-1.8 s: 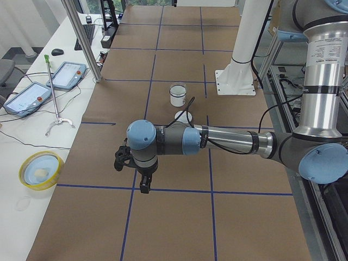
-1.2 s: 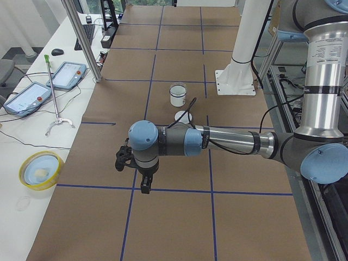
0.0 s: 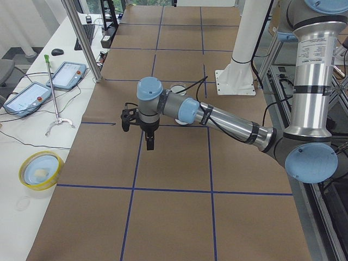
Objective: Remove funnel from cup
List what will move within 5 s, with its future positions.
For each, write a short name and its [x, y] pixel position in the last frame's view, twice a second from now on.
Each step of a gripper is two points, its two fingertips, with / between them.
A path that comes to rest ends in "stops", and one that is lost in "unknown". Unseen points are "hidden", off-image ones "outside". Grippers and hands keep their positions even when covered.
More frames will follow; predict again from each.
clear glass funnel: [178, 89] [178, 89] [178, 89] [178, 89] [178, 89] [178, 89] [177, 85] [176, 80] [171, 77] [154, 81] [141, 86]
robot's left gripper: [149, 150]/[149, 133] [161, 111]/[154, 100] [175, 92]/[166, 84] [180, 87]/[171, 82] [179, 88]/[171, 82] [178, 89]/[171, 84] [175, 87]/[173, 85] [174, 80]/[173, 79] [166, 69]/[165, 69] [147, 70]/[147, 70] [131, 81]/[131, 80]

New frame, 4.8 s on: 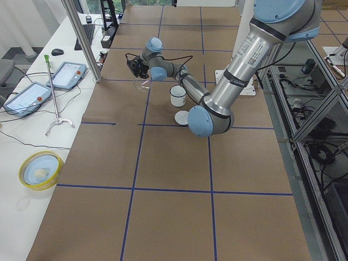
clear glass funnel: [142, 84] [138, 90] [134, 97] stops
robot's left gripper: [137, 77]/[137, 77] [127, 87]/[126, 87] [127, 90]/[126, 90] [133, 96]/[127, 87] [150, 101]/[142, 89] [169, 116]/[162, 104] [184, 115]/[176, 105] [185, 115]/[177, 106] [187, 119]/[180, 110] [186, 118]/[182, 113] [185, 109]/[182, 106]

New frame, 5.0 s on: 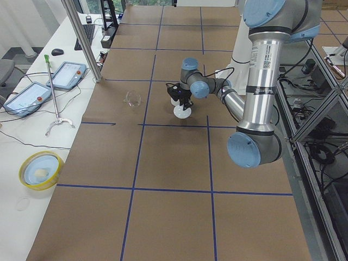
round white lid: [182, 111] [180, 103] [178, 94] [178, 90] [179, 89] [181, 89] [180, 89] [180, 89] [179, 88] [176, 89] [176, 88]
robot's left gripper: [185, 110]/[182, 106] [184, 98]/[181, 95] [179, 89]/[176, 86] [181, 88]/[178, 84] [183, 87]/[180, 84] [182, 87]/[179, 84] [181, 88]/[178, 85] [181, 88]/[178, 84] [180, 87]/[177, 84] [176, 87]/[174, 84] [175, 87]/[173, 84]

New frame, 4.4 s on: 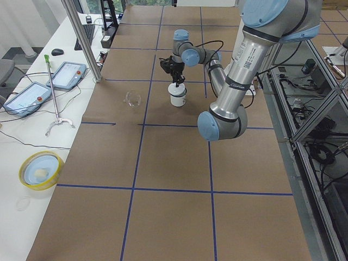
robot's left gripper: [177, 87]/[174, 84] [175, 87]/[173, 84] [176, 87]/[173, 83] [177, 86]/[174, 83] [177, 87]/[174, 84] [177, 87]/[175, 84] [178, 87]/[175, 84] [178, 87]/[176, 84] [179, 88]/[176, 84] [181, 89]/[174, 81] [174, 98]/[170, 88]

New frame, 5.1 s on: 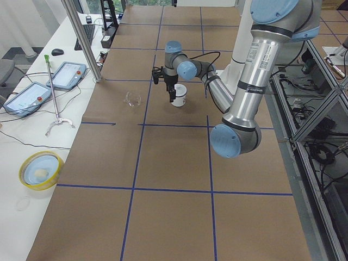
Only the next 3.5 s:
robot's left gripper: [171, 102]/[168, 92] [159, 134]/[162, 121] [156, 173]/[162, 156] [158, 189]/[164, 170] [164, 187]/[169, 167] [169, 186]/[172, 166] [161, 186]/[165, 166] [155, 193]/[159, 173]

